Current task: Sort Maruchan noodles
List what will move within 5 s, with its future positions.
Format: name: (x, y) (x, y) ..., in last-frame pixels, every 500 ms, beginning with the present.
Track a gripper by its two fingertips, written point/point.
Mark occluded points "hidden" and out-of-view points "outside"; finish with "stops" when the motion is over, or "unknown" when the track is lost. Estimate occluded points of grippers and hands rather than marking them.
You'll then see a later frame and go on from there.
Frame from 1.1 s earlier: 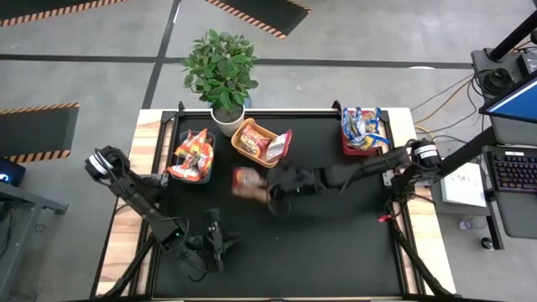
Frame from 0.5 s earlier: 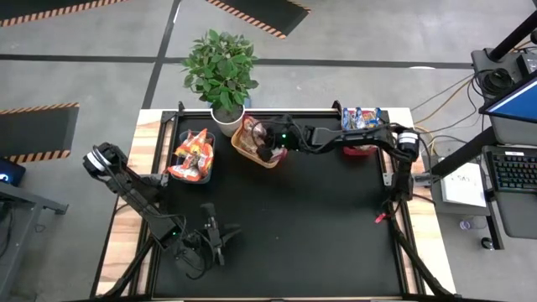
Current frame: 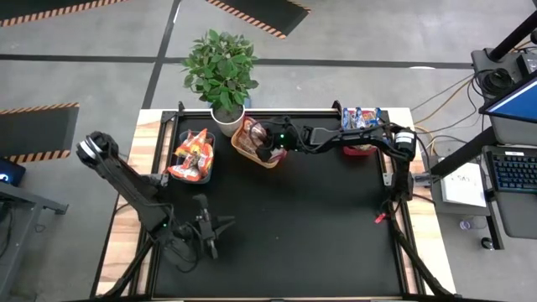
left gripper: (234, 217)/(235, 221) (224, 199)/(226, 203) (223, 196)/(225, 200) (229, 197)/(230, 202) (230, 187)/(230, 191) (219, 168)/(220, 172) (208, 163)/(208, 167) (208, 165)/(209, 169) (209, 166)/(210, 170) (207, 161)/(208, 165) (206, 155)/(207, 159)
right gripper: (256, 137)/(256, 141) (258, 138)/(259, 143) (253, 136)/(255, 146) (254, 134)/(256, 141) (274, 144)/(275, 149) (314, 162)/(314, 166) (334, 164)/(334, 167) (343, 162)/(343, 165) stops

